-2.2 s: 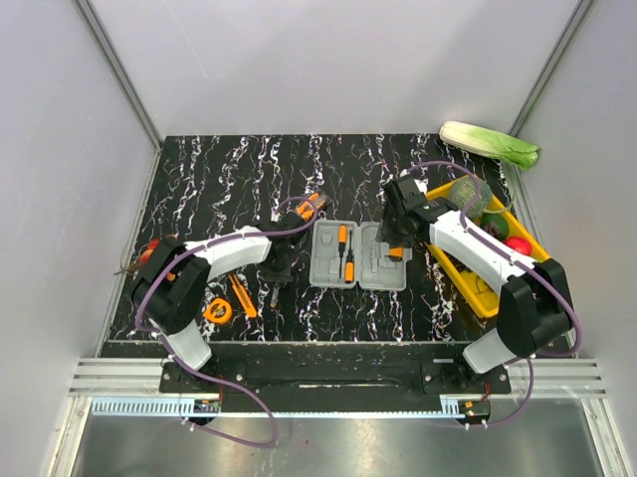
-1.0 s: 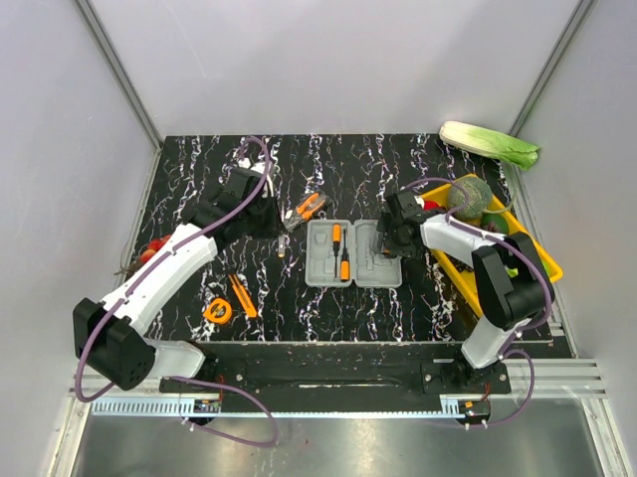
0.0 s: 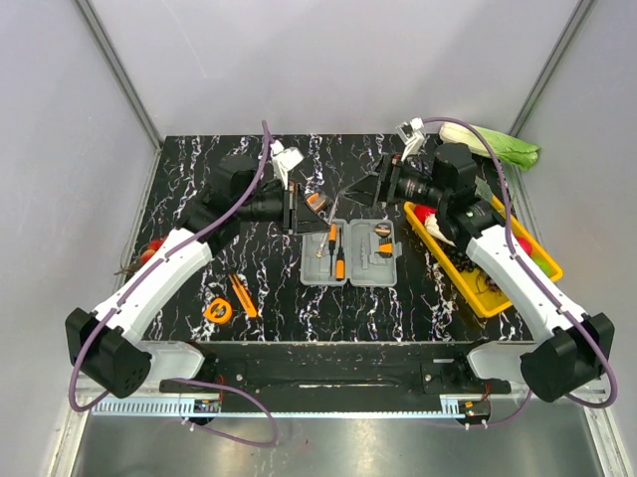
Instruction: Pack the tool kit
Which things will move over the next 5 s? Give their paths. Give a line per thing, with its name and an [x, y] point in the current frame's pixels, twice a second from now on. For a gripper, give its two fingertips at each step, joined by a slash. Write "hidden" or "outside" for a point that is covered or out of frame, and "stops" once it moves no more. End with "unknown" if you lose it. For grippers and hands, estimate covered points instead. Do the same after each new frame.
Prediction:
clear tester screwdriver: [326, 233] [327, 231] [332, 220] [351, 184] [334, 163] [327, 188] [327, 210] [325, 220] [327, 216] [331, 201] [335, 200]
robot's left gripper: [329, 225]/[330, 226] [332, 222]/[333, 223] [321, 212]/[336, 216] [303, 208]/[316, 186] [308, 159]/[322, 163] [307, 172]/[318, 193] [332, 198]/[334, 203] [340, 203]/[341, 204] [341, 200]/[341, 200] [341, 179]/[341, 179] [343, 177]/[343, 177]
robot's right gripper: [341, 192]/[353, 189] [328, 202]/[329, 201] [333, 195]/[333, 195] [368, 153]/[368, 153] [359, 132]/[359, 132] [327, 160]/[327, 160] [324, 180]/[324, 180] [321, 185]/[322, 185] [348, 182]/[369, 178] [343, 212]/[363, 212] [332, 209]/[351, 207]

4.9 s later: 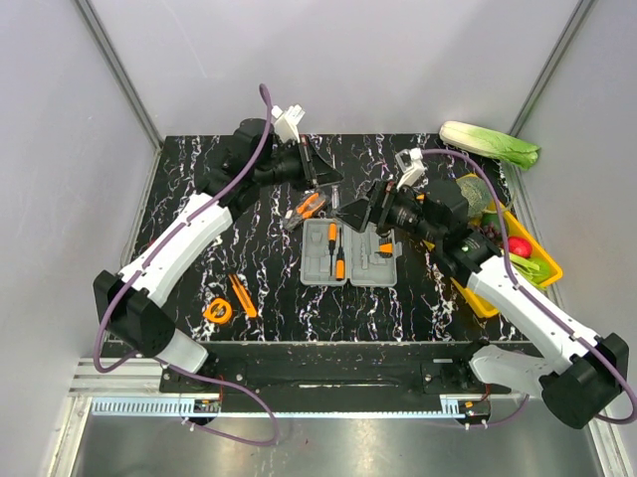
clear tester screwdriver: [335, 200] [332, 199] [332, 203] [331, 212] [331, 223] [331, 234] [330, 253] [339, 276] [345, 286] [345, 283] [335, 262]
robot's left gripper: [342, 177]/[343, 177] [339, 179]/[340, 178] [333, 186]/[333, 186] [332, 187]/[333, 187] [317, 194]/[338, 184] [282, 183]/[311, 195] [311, 219]/[324, 247] [328, 241]/[331, 269] [331, 267]/[327, 291] [331, 293]/[331, 293] [334, 278]/[334, 279]
robot's right gripper: [333, 211]/[352, 209] [325, 210]/[343, 208] [326, 207]/[338, 207] [324, 210]/[335, 209] [329, 214]/[329, 214] [336, 245]/[336, 245] [339, 269]/[339, 270] [344, 288]/[344, 288] [348, 297]/[348, 297] [351, 301]/[351, 301] [339, 284]/[350, 284]

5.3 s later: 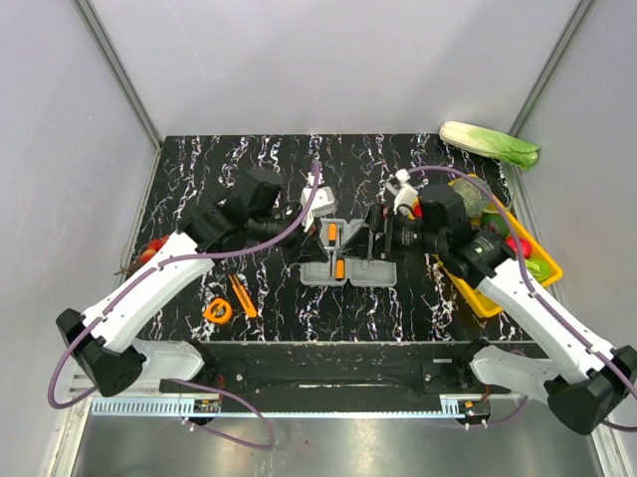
clear tester screwdriver: [328, 249] [326, 202] [325, 195] [330, 194] [335, 196] [351, 213] [370, 234] [370, 252] stops
robot's left gripper: [329, 256]/[329, 257] [313, 215]/[313, 216] [317, 208]/[318, 208] [328, 210]/[329, 210] [335, 206]/[336, 206] [324, 206]/[354, 209] [288, 229]/[317, 226] [291, 248]/[317, 244] [290, 253]/[315, 249] stops
robot's right gripper: [339, 252]/[360, 253] [371, 189]/[391, 210] [367, 177]/[386, 201] [356, 174]/[371, 195] [339, 177]/[344, 192] [338, 180]/[339, 183] [369, 218]/[371, 219] [366, 241]/[369, 242] [368, 239]/[370, 239] stops

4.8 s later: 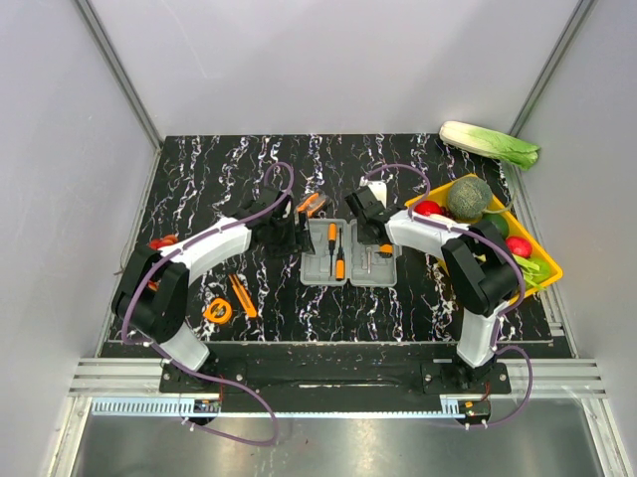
robot's left gripper: [289, 256]/[313, 251] [288, 255]/[312, 250] [288, 258]/[312, 253] [300, 230]/[322, 226] [357, 224]/[367, 224] [363, 235]/[370, 235] [367, 234]/[370, 234] [367, 233]/[371, 234] [368, 233]/[371, 233] [363, 233]/[372, 234] [355, 220]/[370, 220]
robot's right gripper: [368, 238]/[371, 238] [367, 237]/[373, 237] [370, 239]/[370, 239] [371, 236]/[374, 236] [376, 265]/[378, 266] [370, 268]/[371, 268] [370, 271]/[370, 271] [369, 270]/[369, 270] [369, 267]/[370, 268] [369, 246]/[373, 247] [373, 243]/[379, 245]

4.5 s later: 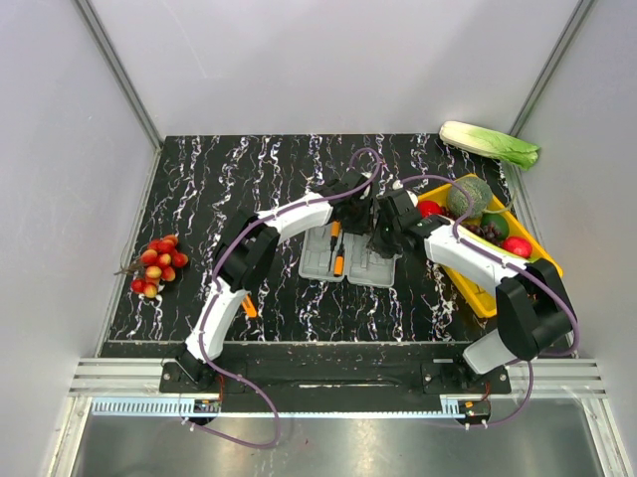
orange utility knife: [243, 295] [243, 295] [243, 295] [243, 295] [243, 295] [243, 295] [243, 295] [243, 295] [243, 295] [260, 284] [308, 250]
robot's left gripper: [363, 233]/[372, 234] [356, 220]/[371, 221] [307, 223]/[323, 220] [298, 223]/[314, 220] [263, 228]/[287, 221] [227, 266]/[253, 255] [222, 272]/[247, 260] [220, 274]/[244, 261] [226, 284]/[244, 275] [234, 280]/[241, 277] [291, 221]/[298, 220]
robot's right gripper: [369, 246]/[373, 247] [373, 243]/[379, 245] [371, 238]/[371, 238] [372, 241]/[372, 241] [363, 216]/[375, 219] [368, 243]/[368, 243] [370, 259]/[370, 259] [368, 244]/[369, 245] [363, 230]/[367, 231] [363, 233]/[368, 234] [368, 234]/[372, 235]

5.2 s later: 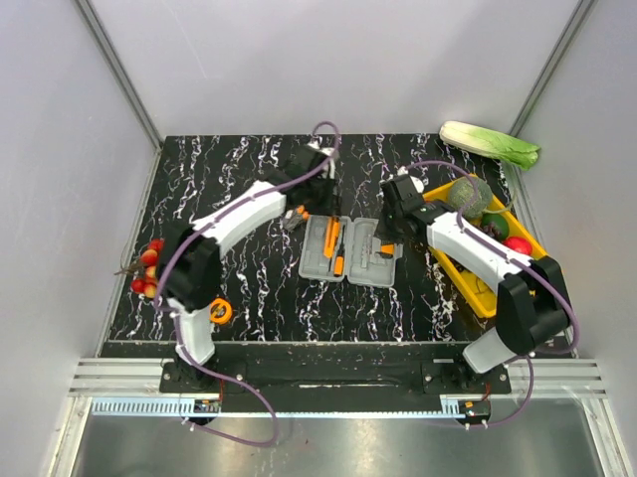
orange utility knife: [331, 235] [351, 244] [358, 253] [356, 254] [354, 252] [353, 250] stops
robot's left gripper: [332, 213]/[338, 213] [356, 226]/[363, 226] [357, 236]/[364, 236] [355, 239]/[362, 239] [353, 235]/[360, 236] [349, 225]/[365, 225] [339, 243]/[346, 242] [344, 252]/[350, 250] [340, 248]/[345, 246] [335, 253]/[341, 252] [335, 254]/[341, 252]
robot's right gripper: [377, 234]/[381, 235] [389, 243]/[394, 245] [389, 244]/[394, 246] [388, 245]/[393, 246] [388, 246]/[392, 248] [387, 246]/[392, 248] [373, 240]/[378, 242] [355, 238]/[357, 238] [355, 245]/[356, 245] stops

